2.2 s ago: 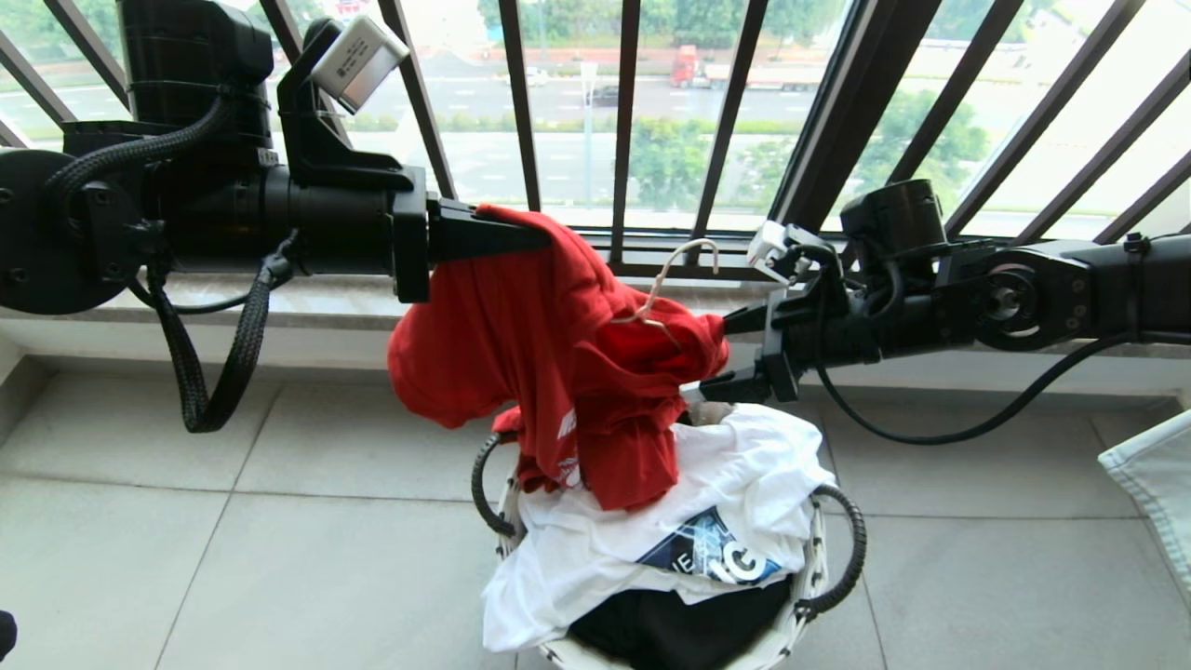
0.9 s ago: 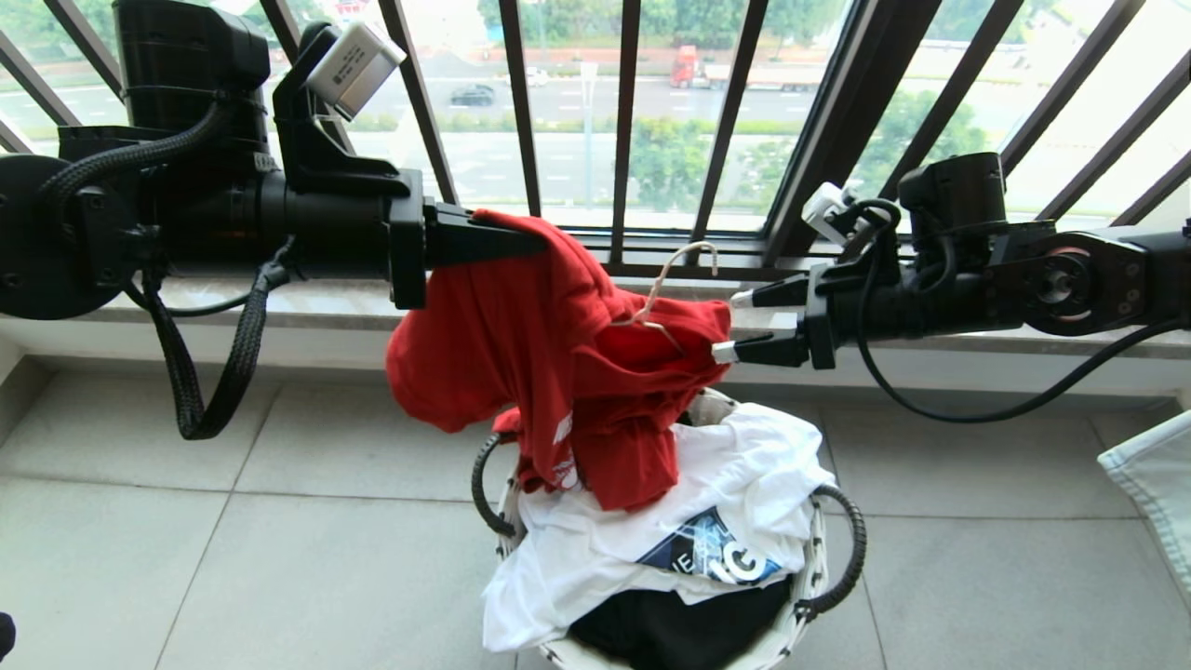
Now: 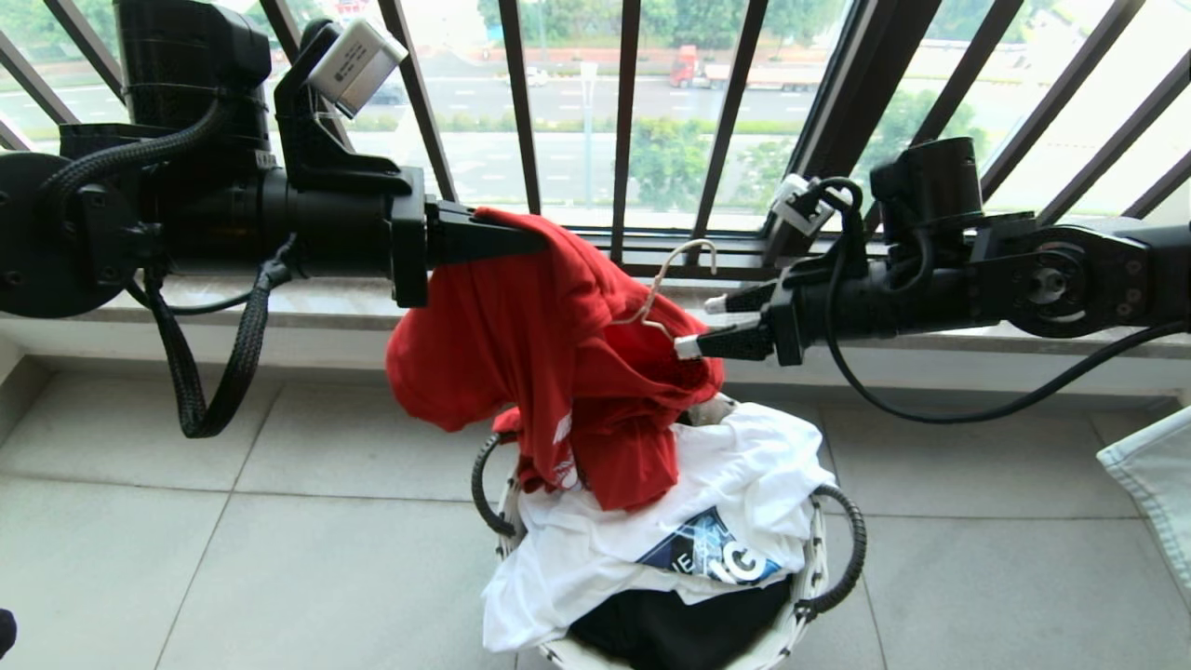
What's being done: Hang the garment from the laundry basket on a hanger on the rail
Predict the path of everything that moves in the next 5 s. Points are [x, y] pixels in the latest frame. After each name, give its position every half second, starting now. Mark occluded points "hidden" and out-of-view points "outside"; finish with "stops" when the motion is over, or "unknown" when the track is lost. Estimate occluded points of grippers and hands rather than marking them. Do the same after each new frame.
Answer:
red T-shirt: [562, 356] [562, 354] [562, 354] [562, 354] [556, 354] [546, 353] [549, 350] [553, 345] [556, 345] [552, 338] [549, 332]
white wire hanger: [627, 337] [625, 335] [624, 332] [623, 328] [618, 325] [604, 313] [611, 296] [620, 275] [633, 261] [633, 254] [633, 247]
robot's left gripper: [512, 234] [512, 231] [512, 230] [512, 231] [511, 228] [509, 234] [494, 231] [446, 220] [441, 226] [427, 233] [413, 206]
robot's right gripper: [717, 318] [668, 263] [656, 255] [644, 241] [628, 253] [632, 236] [648, 211] [670, 180] [691, 151] [703, 138] [701, 140]

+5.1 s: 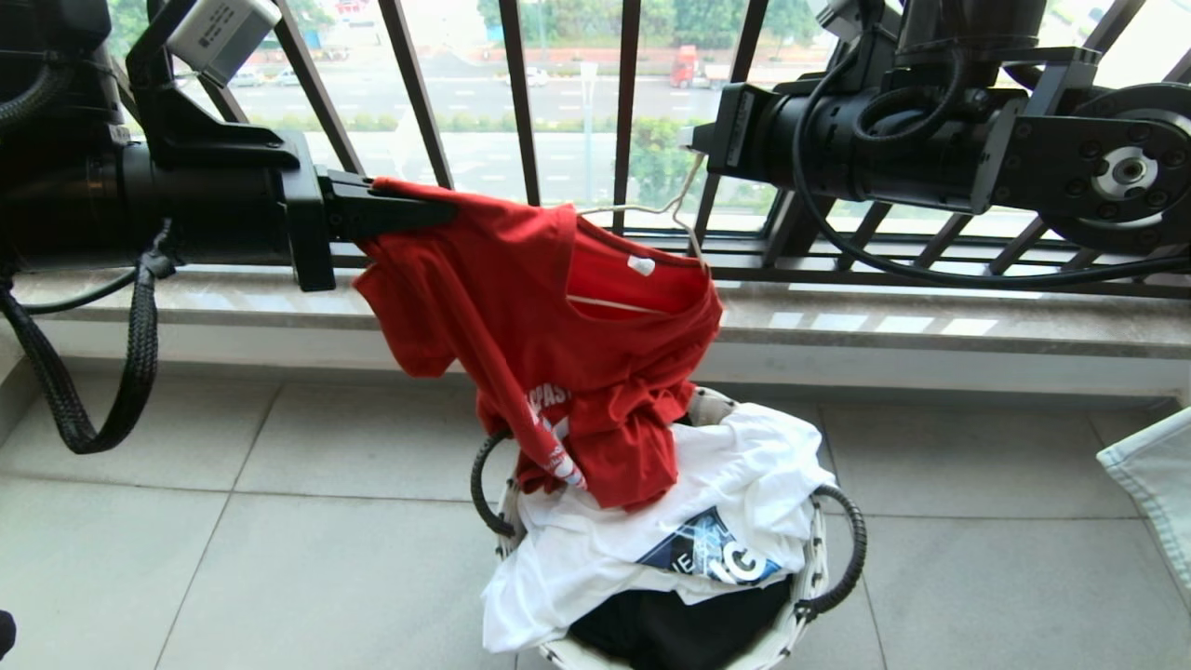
red T-shirt: [549, 331] [551, 342] [553, 342] [594, 350] [635, 357] [656, 350] [667, 331] [664, 333] [667, 343] [689, 363] [711, 382]
white wire hanger: [633, 246] [637, 246] [638, 247] [677, 247] [717, 247] [739, 226] [756, 196] stops
robot's left gripper: [414, 206] [418, 205] [369, 223] [220, 229] [156, 245] [156, 257] [150, 253] [149, 254] stops
robot's right gripper: [701, 140] [701, 140] [700, 143] [687, 167] [729, 143] [743, 115] [770, 71] [762, 51] [748, 63] [736, 41] [729, 44]

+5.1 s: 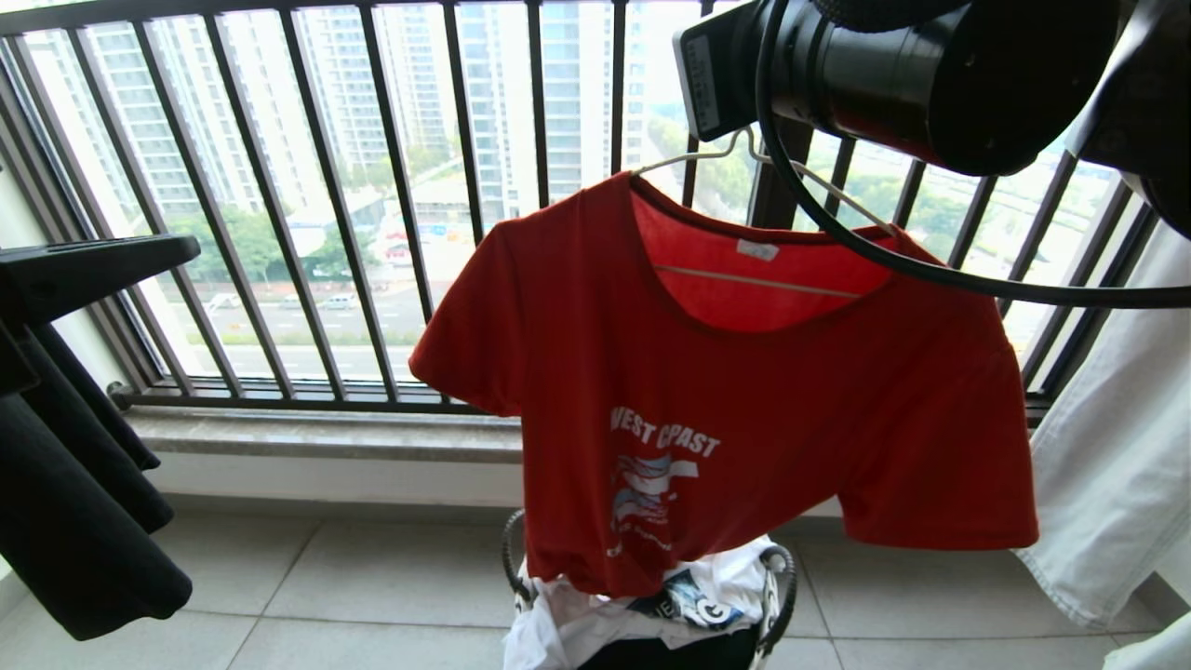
red T-shirt: [717, 387] [735, 385] [725, 393] [713, 401] [664, 412] [627, 419] [619, 415] [618, 425] [613, 425] [639, 421] [648, 424]
white wire hanger: [757, 190] [753, 189] [732, 191] [711, 194] [688, 204] [667, 209] [666, 202] [670, 213] [670, 209] stops
robot's left gripper: [142, 260] [150, 270] [150, 268] outside outside [255, 237] [383, 271] [420, 294] [483, 293] [504, 302] [504, 302]
robot's right gripper: [729, 46] [735, 40] outside [659, 50] [610, 102] [632, 84] [636, 65] [640, 76] [643, 66] stops

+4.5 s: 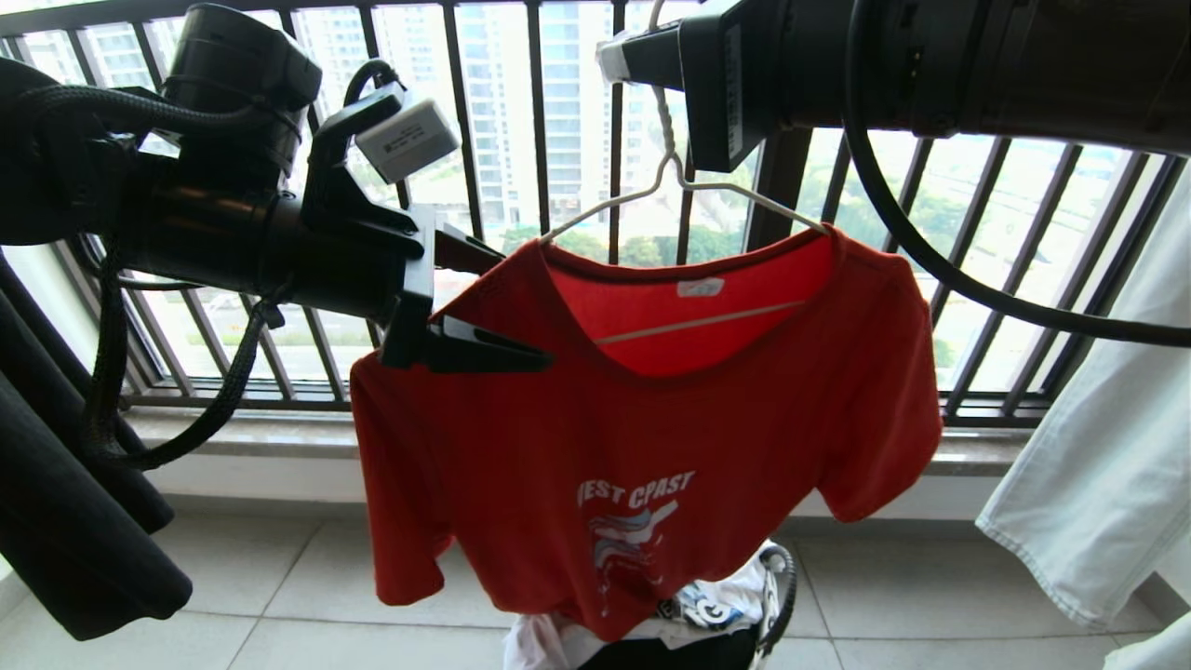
red T-shirt: [638, 421] [648, 424] [661, 431] [667, 450] [664, 453] [660, 452] [642, 443] [629, 424] [616, 404] [582, 394] [508, 399]
white wire hanger: [679, 205] [679, 209] [679, 213] [684, 238] [683, 244] [682, 244] [680, 239] [676, 206] [672, 173] [638, 167] [574, 164]
robot's left gripper: [504, 302] [504, 302] [503, 301] [502, 297] [499, 293] [500, 293] [492, 280] [490, 249] [485, 239] [471, 239] [421, 232]
robot's right gripper: [643, 61] [642, 62] [641, 65] [641, 69] [641, 97] [649, 82] [659, 119] [667, 151] [737, 163] [860, 150] [1022, 224]

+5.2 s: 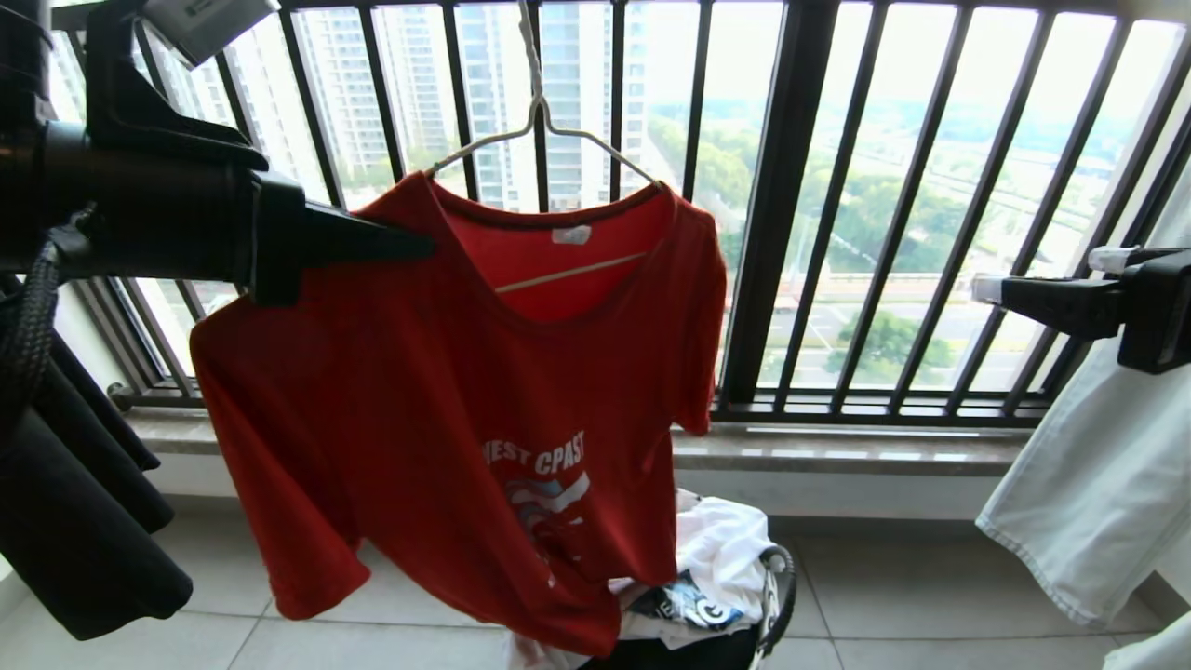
red T-shirt: [473, 404] [371, 435] [277, 459] [241, 447] [233, 447] [224, 446] [226, 444] [222, 454] [207, 478] [197, 466] [227, 474]
white wire hanger: [543, 164] [408, 144] [266, 122] [116, 90] [90, 77] [69, 73] [58, 64] [56, 77] [61, 155] [106, 172] [218, 189]
robot's left gripper: [389, 240] [243, 246] [12, 286] outside outside outside outside outside outside outside [80, 328]
robot's right gripper: [1076, 275] [1169, 373] outside outside outside outside outside outside outside stops

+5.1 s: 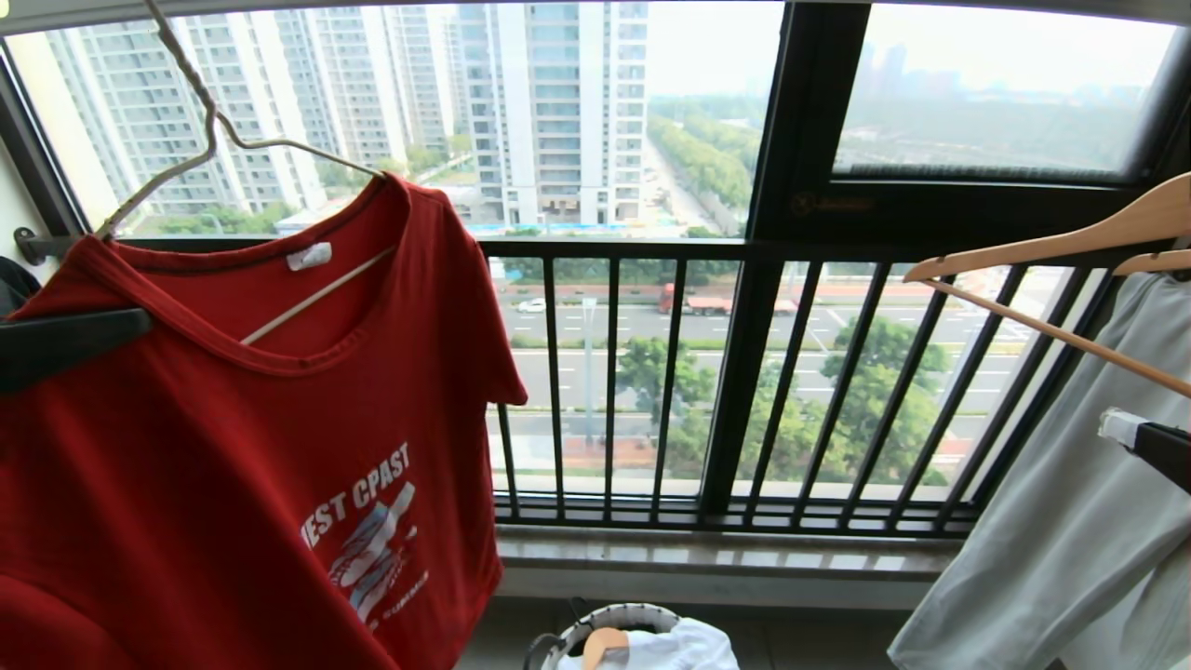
red T-shirt: [231, 475] [239, 456] [251, 460] [271, 458] [290, 456] [308, 465] [314, 466] [312, 469] [327, 469] stops
white wire hanger: [233, 192] [241, 156] [262, 171] [288, 181] [315, 192] [332, 209] [341, 213] stops
robot's left gripper: [91, 330] [112, 290] [135, 297] [156, 295] [200, 299] [222, 314] [205, 317] [79, 345] outside outside outside
robot's right gripper: outside outside outside outside outside outside outside [1168, 453] [1155, 457] stops

